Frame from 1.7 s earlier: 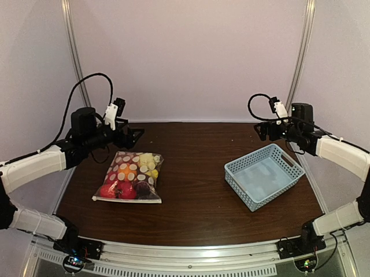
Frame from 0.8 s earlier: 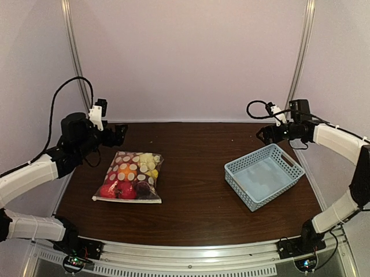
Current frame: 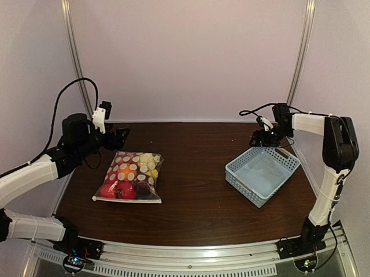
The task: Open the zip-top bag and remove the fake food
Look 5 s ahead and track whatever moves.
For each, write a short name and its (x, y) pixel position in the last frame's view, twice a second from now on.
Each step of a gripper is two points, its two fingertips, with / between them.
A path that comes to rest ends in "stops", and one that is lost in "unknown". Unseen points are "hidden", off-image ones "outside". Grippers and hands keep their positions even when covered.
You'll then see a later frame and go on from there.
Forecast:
zip-top bag of fake food: (129, 177) (129, 177) (129, 177) (129, 177) (136, 178) (149, 177) (164, 177) (169, 177) (169, 177) (167, 173) (167, 173)
light blue plastic basket: (262, 175) (261, 169) (260, 164) stops
red fake apple: (108, 191) (108, 191) (108, 191) (108, 191) (114, 193) (131, 194) (151, 195) (157, 196) (157, 195) (153, 187) (151, 174)
red fake tomato: (127, 190) (127, 190) (127, 190) (127, 190) (133, 191) (150, 190) (169, 189) (175, 189) (175, 189) (172, 182) (168, 168)
robot's left gripper: (113, 125)/(130, 130) (117, 128)/(133, 133) (120, 130)/(134, 136) (95, 163)/(115, 162) (105, 175)/(121, 171) (142, 174)/(155, 174) (123, 142)/(138, 143) (108, 157)/(124, 159) (108, 158)/(124, 160) (106, 156)/(122, 158) (111, 155)/(124, 161)
robot's right gripper: (249, 145)/(262, 145) (226, 147)/(236, 143) (236, 141)/(245, 134) (226, 175)/(228, 162) (220, 184)/(220, 170) (218, 189)/(216, 173) (205, 196)/(202, 183) (195, 213)/(191, 202) (189, 201)/(187, 191) (186, 191)/(186, 189) (168, 156)/(169, 155)

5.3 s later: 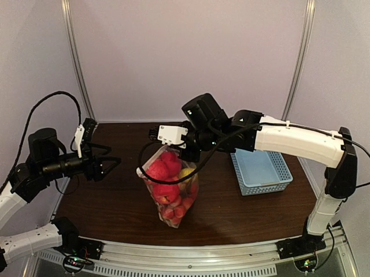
zip-top bag of fake food: (171, 185) (176, 182) (180, 178) stops
red fake apple: (157, 171) (162, 173) (167, 165) stops
red fake tomato: (171, 163) (179, 165) (184, 162) (183, 162) (184, 162) (184, 161) (185, 162) stops
robot's left gripper: (111, 149)/(121, 160) (118, 154)/(126, 165) (137, 156)/(143, 167) (152, 159)/(156, 166) (151, 157)/(155, 165) (152, 159)/(153, 161) (153, 159)/(153, 160) (153, 158)/(154, 159) (153, 153)/(155, 158) (154, 155)/(155, 158) (156, 156)/(156, 156)
robot's right gripper: (172, 146)/(172, 145) (182, 153)/(182, 153) (189, 149)/(189, 149) (188, 150)/(188, 149) (188, 149)/(189, 149) (189, 149)/(189, 148) (185, 153)/(187, 143) (166, 159)/(165, 153) (166, 153)/(166, 153) (166, 153)/(166, 152) (160, 155)/(159, 147)

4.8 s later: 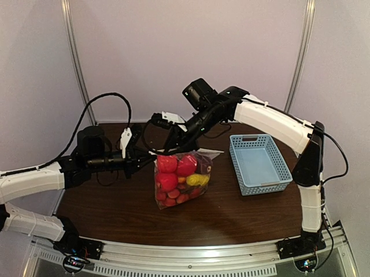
zip-top bag of fake food: (183, 177) (181, 176) (178, 176) (173, 176) (170, 174) stops
red fake apple: (166, 163) (166, 163) (164, 162) (157, 161) (150, 160) (149, 159) (148, 159) (147, 159) (149, 161) stops
red fake tomato: (186, 165) (185, 165) (183, 166) (177, 166) (172, 164) (170, 162) (169, 161) (168, 162) (169, 163) stops
robot's left gripper: (156, 156)/(156, 157) (155, 156)/(155, 156) (153, 154)/(153, 155) (145, 153)/(145, 153) (137, 153)/(137, 153) (135, 152)/(135, 152) (134, 153)/(134, 153) (134, 154)/(134, 154) (138, 156)/(138, 156) stops
robot's right gripper: (165, 155)/(165, 150) (152, 154)/(151, 147) (150, 151)/(150, 150) (156, 149)/(156, 147) (181, 146)/(181, 145) (198, 140)/(198, 139) (202, 140)/(202, 139) (204, 141)/(204, 140) (194, 139)/(194, 132) (177, 145)/(178, 138) (178, 148)/(178, 139)

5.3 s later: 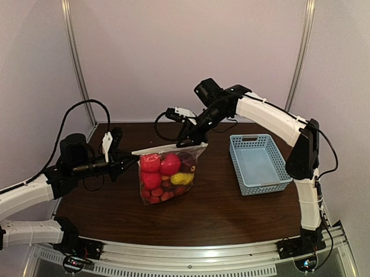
zip-top bag of fake food: (168, 172) (166, 172) (166, 170) (166, 170) (170, 162) (179, 150) (180, 159) (180, 157) (180, 156) (179, 155) (178, 154)
red fake apple: (150, 163) (148, 164) (148, 168) (149, 171) (154, 165) (165, 158) (166, 166) (165, 167) (165, 166) (171, 161) (201, 153)
red fake tomato: (170, 164) (168, 166) (169, 168) (170, 167) (174, 164) (183, 159) (186, 168) (184, 168) (182, 169) (179, 168) (178, 166)
robot's left gripper: (138, 157)/(138, 157) (136, 150)/(137, 152) (145, 119)/(153, 124) (157, 138)/(162, 140) (162, 131)/(163, 131) (175, 123)/(175, 123) (178, 141)/(178, 141) (177, 137)/(177, 137) (177, 136)/(178, 136) (176, 133)/(176, 133) (174, 131)/(174, 131)
robot's right gripper: (178, 147)/(179, 141) (177, 138)/(177, 138) (173, 133)/(173, 133) (170, 132)/(170, 132) (177, 132)/(177, 124) (189, 143)/(189, 135) (183, 164)/(184, 155) (173, 177)/(174, 155) (166, 175)/(167, 157) (173, 169)/(174, 154) (205, 153)/(206, 138)

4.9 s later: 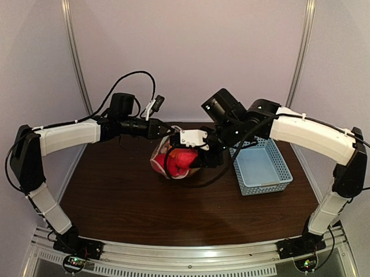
red fake apple: (186, 158) (243, 140) (245, 152) (248, 150) (251, 150) (252, 153) stops
red fake tomato: (178, 166) (178, 166) (178, 166) (178, 166) (178, 166) (178, 166) (177, 167) (176, 167) (176, 164) (183, 153) (229, 152)
robot's right gripper: (191, 166)/(190, 150) (242, 145)/(247, 137) (243, 155)/(250, 149) (242, 154)/(252, 145) (215, 138)/(219, 123) (182, 165)/(182, 151) (178, 171)/(179, 152) (178, 176)/(178, 154) (178, 173)/(178, 157) (173, 161)/(174, 144) (229, 153)/(233, 141)

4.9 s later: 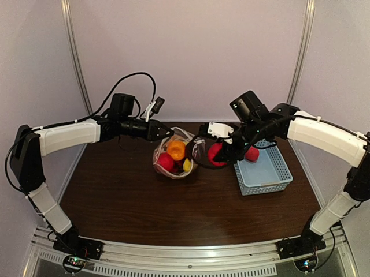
zip-top bag of fake food: (178, 154) (178, 154) (178, 154) (179, 154) (179, 155) (179, 155) (179, 155) (179, 155) (176, 157) (180, 165) (182, 167)
red fake apple: (251, 154) (251, 153) (246, 149) (243, 148) (242, 147) (242, 147) (242, 147) (242, 147) (242, 147) hidden hidden
red fake tomato: (219, 154) (260, 147) (259, 156) (257, 151) (257, 148) (257, 147) (257, 146) (257, 146) hidden hidden hidden
robot's right gripper: (215, 159)/(217, 145) (256, 145)/(264, 137) (252, 153)/(259, 146) (251, 148)/(258, 141) (251, 150)/(261, 139) (249, 131)/(258, 120) (202, 137)/(204, 125) (180, 162)/(180, 153) (177, 157)/(178, 146) (178, 162)/(177, 147) (181, 163)/(183, 146)

